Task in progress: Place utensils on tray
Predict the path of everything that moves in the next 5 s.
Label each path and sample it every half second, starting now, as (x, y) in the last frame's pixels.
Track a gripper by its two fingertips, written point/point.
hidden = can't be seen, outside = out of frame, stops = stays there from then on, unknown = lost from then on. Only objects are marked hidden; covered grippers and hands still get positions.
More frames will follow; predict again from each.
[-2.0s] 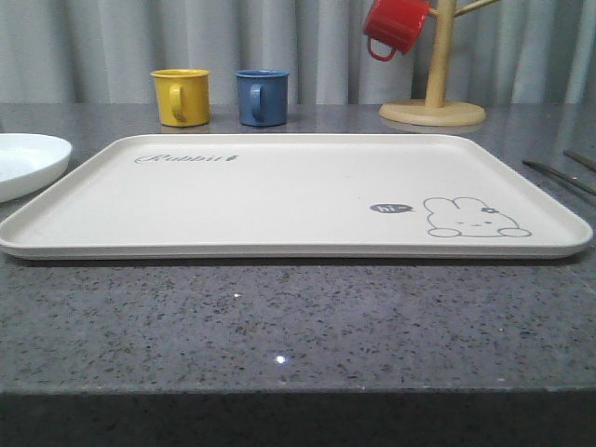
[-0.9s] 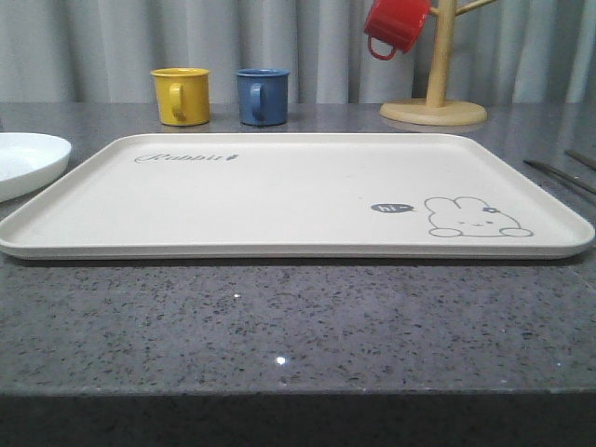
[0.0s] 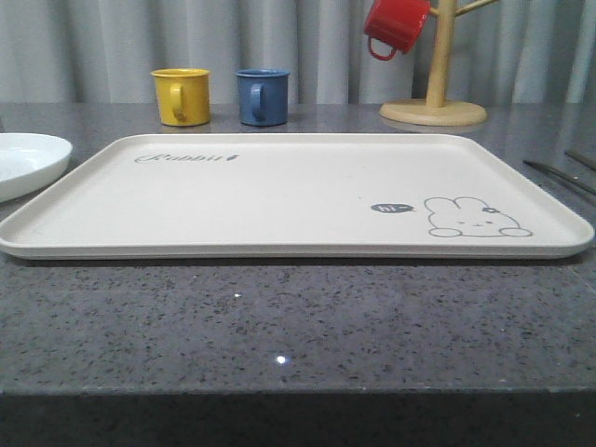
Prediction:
white plate: (0, 168) (0, 168) (0, 168) (0, 168) (1, 167) (43, 153) (85, 139) (154, 162) (174, 182) (182, 190) (182, 190)
robot's left gripper: outside outside outside outside outside outside outside (75, 122)/(77, 122) (100, 161)/(125, 154) (86, 27)/(119, 23) outside

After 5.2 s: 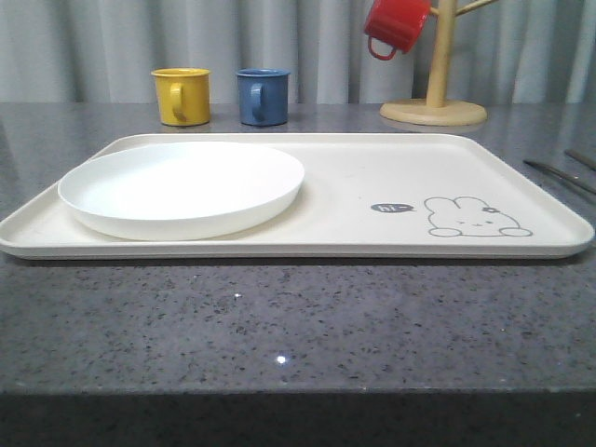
metal fork: (587, 189) (587, 189) (587, 189) (587, 189) (587, 189) (586, 176) (585, 164) (545, 108) (481, 111) (420, 141) (396, 170)
robot's right gripper: outside outside outside (579, 152)/outside (571, 186)/outside (584, 190)/outside outside (560, 100)/(569, 99) (446, 80)/(455, 81) (407, 122)/(416, 123) (381, 152)/(390, 154)

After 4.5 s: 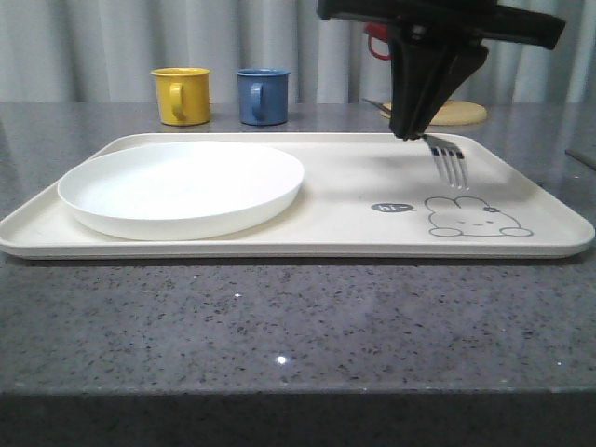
metal fork: (420, 141) (396, 170) (381, 189) stops
pair of metal chopsticks: (594, 179) (594, 179) (594, 179) (594, 179) (594, 179) (594, 179) (594, 179) (594, 178) (594, 177) (568, 152) (490, 132)
robot's right gripper: (407, 122)/(416, 123) (382, 152)/(390, 154) (372, 170)/(383, 173) (366, 156)/(399, 162) (427, 87)/(464, 87) (592, 96)/outside outside outside outside outside (489, 113)/(507, 117)

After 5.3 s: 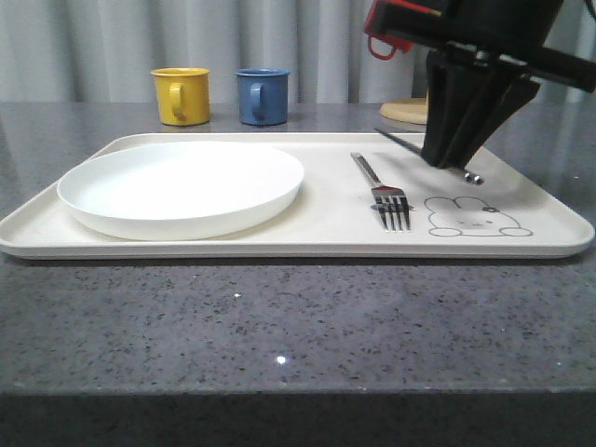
pair of metal chopsticks: (430, 156) (418, 185) stops
robot's right gripper: (438, 149)/(456, 154) (423, 182)/(440, 187) (426, 172)/(461, 179) (510, 62)/(550, 62) outside outside outside outside outside outside outside

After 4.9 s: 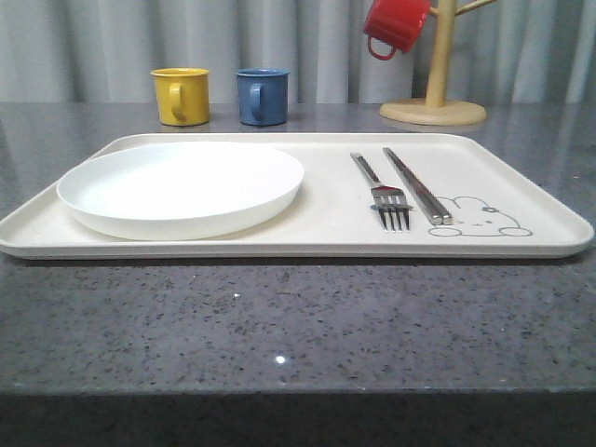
metal spoon: hidden hidden (505, 128) (493, 149) (480, 171) (470, 188) stops
robot's right gripper: outside (570, 89)/(579, 90) (485, 116)/(494, 118) (465, 166)/(473, 168) (451, 162)/(485, 168) (478, 29)/(515, 34) outside outside outside outside outside

